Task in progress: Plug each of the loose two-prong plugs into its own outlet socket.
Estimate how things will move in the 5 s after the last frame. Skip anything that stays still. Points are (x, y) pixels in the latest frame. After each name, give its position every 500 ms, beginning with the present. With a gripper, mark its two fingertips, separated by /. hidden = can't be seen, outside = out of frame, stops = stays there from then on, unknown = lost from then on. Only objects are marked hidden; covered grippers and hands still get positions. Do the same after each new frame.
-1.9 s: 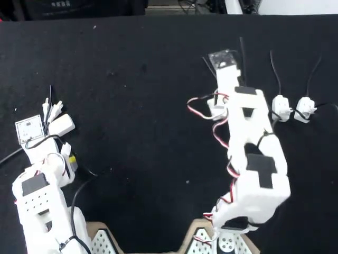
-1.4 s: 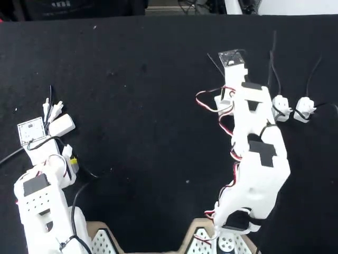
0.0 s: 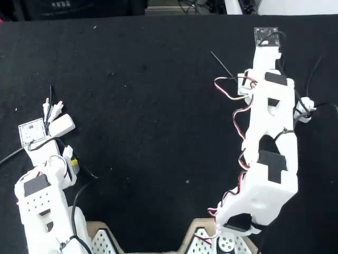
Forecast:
white outlet socket with black cord: (249, 105) (249, 105) (249, 105) (247, 104) (249, 104) (251, 104) (251, 104) (247, 105) (241, 106) stops
white two-prong plug with black cord: (273, 103) (273, 103) (271, 102) (269, 96) (270, 97) (272, 98) (272, 100) (267, 100) (253, 98) (249, 97) (249, 97)
left gripper: (45, 156)/(59, 151) (45, 156)/(59, 151) (45, 156)/(59, 151) (45, 156)/(59, 151) (45, 156)/(59, 151) (45, 156)/(59, 151) (47, 155)/(60, 151) (53, 155)/(66, 151) stops
right gripper: (258, 92)/(276, 92) (261, 102)/(278, 101) (262, 104)/(273, 102) (248, 108)/(256, 106) (255, 107)/(263, 105) (262, 105)/(271, 103) (267, 105)/(276, 102) (259, 107)/(267, 104) (242, 108)/(250, 105) (239, 106)/(248, 103) (230, 101)/(244, 97)

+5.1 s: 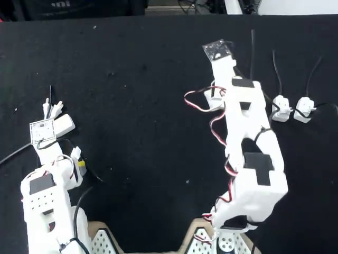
white outlet socket with black cord: (239, 106) (243, 106) (247, 106) (252, 105) (253, 105) (255, 106) stops
white two-prong plug with black cord: (249, 97) (254, 98) (259, 98) (263, 99) (264, 99) (269, 100) (274, 102) stops
left gripper: (53, 155)/(66, 151) (54, 155)/(67, 152) (54, 155)/(67, 152) (54, 155)/(67, 152) (54, 155)/(67, 152) (54, 155)/(67, 152) (54, 155)/(67, 152) (54, 155)/(66, 152) (53, 154)/(63, 152) (65, 160)/(72, 160) (78, 165)/(83, 165)
right gripper: (228, 100)/(243, 95) (234, 102)/(249, 98) (239, 103)/(254, 99) (243, 103)/(258, 99) (242, 107)/(257, 104) (246, 112)/(261, 109) (247, 111)/(262, 108) (242, 112)/(256, 109) (234, 139)/(245, 137) (234, 154)/(242, 153) (230, 163)/(235, 163)

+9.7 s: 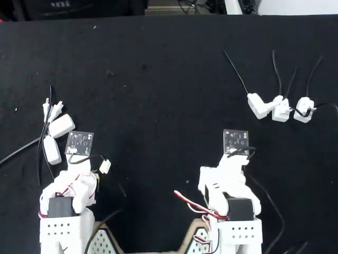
left gripper: (81, 166)/(85, 166) (81, 166)/(85, 166) (81, 166)/(85, 166) (81, 166)/(85, 166) (81, 166)/(85, 166) (81, 166)/(85, 166) (81, 166)/(85, 166) (81, 166)/(85, 166) (81, 166)/(85, 166) (75, 164)/(81, 164) (68, 162)/(76, 162)

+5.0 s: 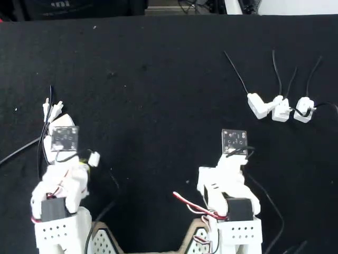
white outlet socket with black cord: (52, 150) (52, 150) (52, 150) (52, 150) (52, 150) hidden hidden hidden hidden (131, 152) (143, 161)
white two-prong plug with black cord: (55, 111) (55, 111) (55, 111) (55, 109) (56, 108) (62, 109) (69, 109) (74, 110) stops
left gripper: (68, 162)/(76, 162) (54, 158)/(69, 155) (41, 154)/(62, 148) (42, 151)/(59, 147) (47, 149)/(61, 146) (68, 146)/(82, 146) (89, 143)/(102, 146) (103, 138)/(116, 144) (88, 129)/(103, 134) (89, 129)/(105, 133) (114, 140)/(127, 147)
right gripper: (228, 165)/(232, 165) (203, 147)/(208, 145) (178, 128)/(184, 124) (162, 140)/(168, 136) (154, 148)/(159, 143) (174, 141)/(179, 137) (194, 133)/(200, 132) (210, 128)/(217, 127) (211, 128)/(217, 127) (216, 126)/(222, 125) (229, 122)/(235, 122)

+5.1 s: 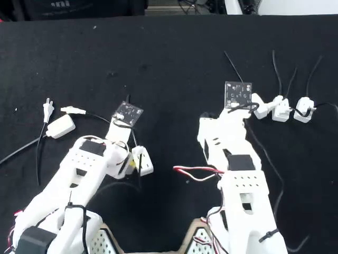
white two-prong plug with black cord: (74, 110) (74, 110) (74, 110) (74, 110) (74, 110) hidden hidden (186, 135) (192, 137) stops
left gripper: (114, 141)/(127, 148) (133, 146)/(145, 154) (68, 116)/(85, 112) (68, 116)/(81, 109) (70, 114)/(80, 104) (79, 102)/(87, 97) (114, 96)/(120, 95) (170, 121)/(179, 124) (130, 111)/(143, 111) (106, 122)/(121, 121) (94, 135)/(109, 135)
right gripper: (229, 122)/(236, 122) (230, 122)/(237, 122) (230, 122)/(237, 122) (230, 122)/(237, 122) (230, 122)/(237, 122) (230, 122)/(237, 122) (246, 119)/(252, 120) (263, 125)/(269, 127) (261, 131)/(267, 133) (250, 131)/(257, 133) (246, 131)/(252, 132)

